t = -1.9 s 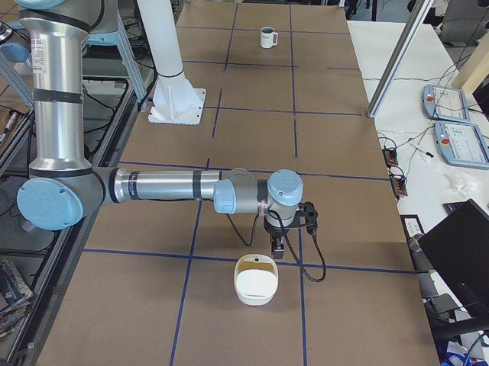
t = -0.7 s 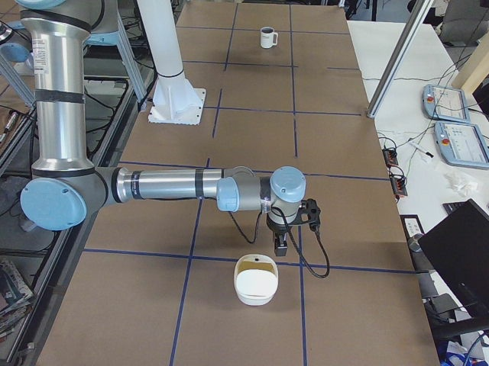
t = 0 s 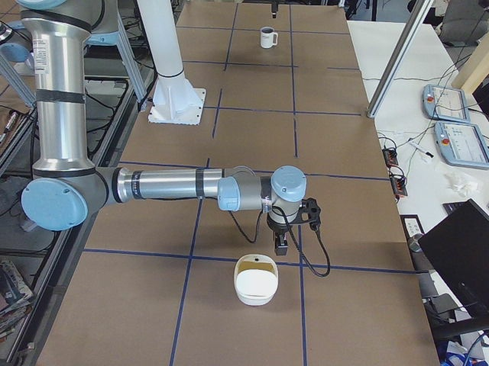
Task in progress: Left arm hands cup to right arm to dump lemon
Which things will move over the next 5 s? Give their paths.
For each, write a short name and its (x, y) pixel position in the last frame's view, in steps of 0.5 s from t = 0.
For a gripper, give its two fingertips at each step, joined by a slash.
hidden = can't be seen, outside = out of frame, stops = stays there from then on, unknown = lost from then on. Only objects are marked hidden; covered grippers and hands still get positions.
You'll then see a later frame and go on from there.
white mug: (267, 37) (267, 37) (267, 37) (269, 37) (277, 35) (285, 34) (289, 42) (293, 52) (295, 60) (296, 66) (295, 68)
robot's left gripper: (277, 13)/(275, 20) (271, 24)/(270, 31) (268, 28)/(267, 35) (267, 33)/(267, 34) (271, 30)/(271, 30) (282, 28)/(282, 28) (289, 34)/(289, 34) (289, 45)/(289, 45) (289, 55)/(290, 56) (289, 60)/(289, 60) (290, 62)/(290, 62)
robot's right gripper: (275, 224)/(278, 250) (275, 224)/(278, 250) (275, 224)/(278, 250) (275, 224)/(278, 250) (277, 220)/(281, 246) (285, 208)/(294, 232) (302, 177)/(317, 195) (307, 141)/(325, 155) (298, 112)/(314, 121) (285, 83)/(299, 91) (281, 77)/(295, 84)

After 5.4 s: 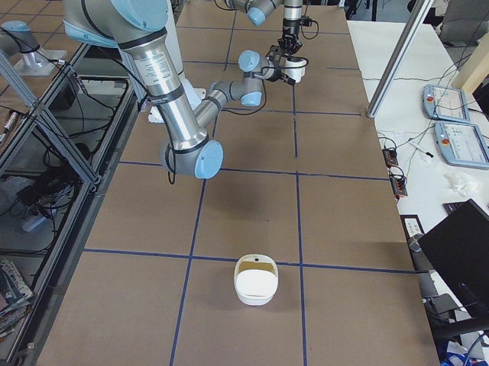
white mug: (295, 70) (292, 72) (289, 74) (288, 74) (288, 73) (288, 75) (290, 79) (293, 85) (304, 110) (301, 128) (286, 159)
robot's left gripper: (288, 63)/(289, 64) (284, 66)/(285, 66) (282, 67)/(282, 67) (281, 67)/(281, 67) (280, 67)/(281, 67) (279, 57)/(287, 59) (283, 44)/(295, 48) (287, 41)/(292, 47) (290, 28)/(290, 34) (288, 21)/(287, 27) (288, 21)/(287, 28)
robot's right gripper: (280, 76)/(294, 83) (280, 76)/(294, 83) (279, 76)/(293, 83) (279, 76)/(293, 83) (280, 75)/(293, 81) (280, 76)/(293, 82) (280, 79)/(293, 85) (286, 86)/(298, 93) (298, 111)/(309, 119) (296, 128)/(304, 141) (278, 156)/(284, 173)

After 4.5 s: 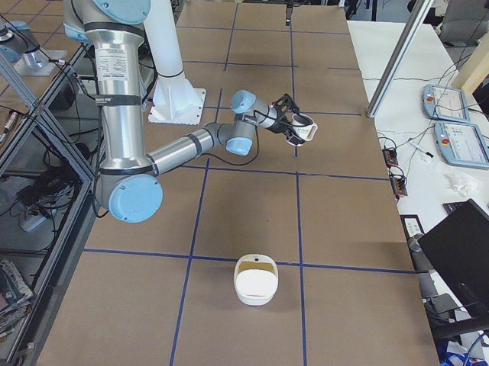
white mug: (301, 130) (284, 162) (268, 194) (260, 211) (261, 215) (262, 218) (262, 222) stops
yellow-green lemon: hidden hidden (258, 207) hidden hidden hidden hidden hidden hidden (253, 270) hidden
robot's right gripper: (295, 130)/(303, 142) (276, 159)/(282, 176) (265, 190)/(267, 213) (261, 200)/(259, 222) (265, 207)/(260, 224) (272, 207)/(265, 218) (271, 212)/(265, 215) (271, 217)/(266, 214) stops

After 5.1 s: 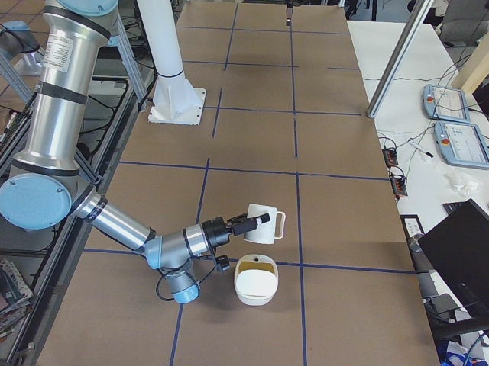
white mug: (262, 224) (272, 211) (281, 197) (291, 183) (301, 169) (307, 156) (307, 139) (300, 119) (295, 106) (291, 95) (287, 84)
robot's left gripper: (288, 21)/(288, 27) (288, 21)/(287, 28) (288, 22)/(287, 28) (288, 22)/(287, 28) (288, 22)/(287, 28) (288, 22)/(287, 28) (286, 27)/(284, 34) (286, 38)/(286, 45) (287, 47)/(291, 54) (282, 56)/(287, 62) (278, 62)/(284, 68)
robot's right gripper: (271, 216)/(264, 213) (277, 205)/(269, 208) (291, 184)/(281, 195) (298, 166)/(289, 186) (301, 154)/(296, 177) (301, 149)/(304, 170) (303, 139)/(308, 155) (296, 119)/(302, 130) (288, 102)/(296, 108) (286, 90)/(293, 95) (282, 85)/(289, 92)

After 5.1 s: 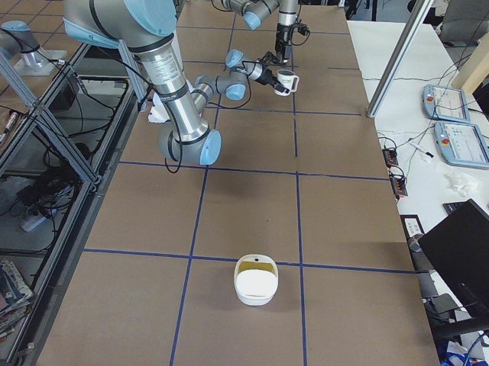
robot's left gripper: (279, 63)/(284, 68) (280, 66)/(285, 72) (282, 71)/(286, 75) (281, 73)/(285, 77) (281, 74)/(284, 77) (280, 77)/(281, 79) stops

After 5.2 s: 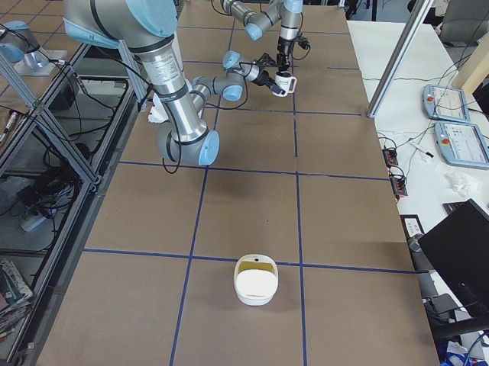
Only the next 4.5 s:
white mug: (283, 84) (290, 82) (290, 72) (287, 59) (283, 47) (276, 44) (268, 42) stops
robot's left gripper: (280, 79)/(281, 79) (284, 78)/(285, 78) (296, 69)/(297, 69) (294, 55)/(294, 56) (280, 42)/(280, 42) (268, 36)/(268, 36) (266, 36)/(266, 37) (268, 30)/(268, 35) (275, 8)/(272, 16) outside/(269, 3)
robot's right gripper: (277, 85)/(284, 93) (276, 86)/(283, 94) (276, 85)/(284, 93) (285, 89)/(293, 98) (300, 106)/(308, 118) (308, 123)/(315, 138) (313, 139)/(322, 156) (313, 158)/(324, 175) (308, 184)/(320, 204) (278, 215)/(286, 240)

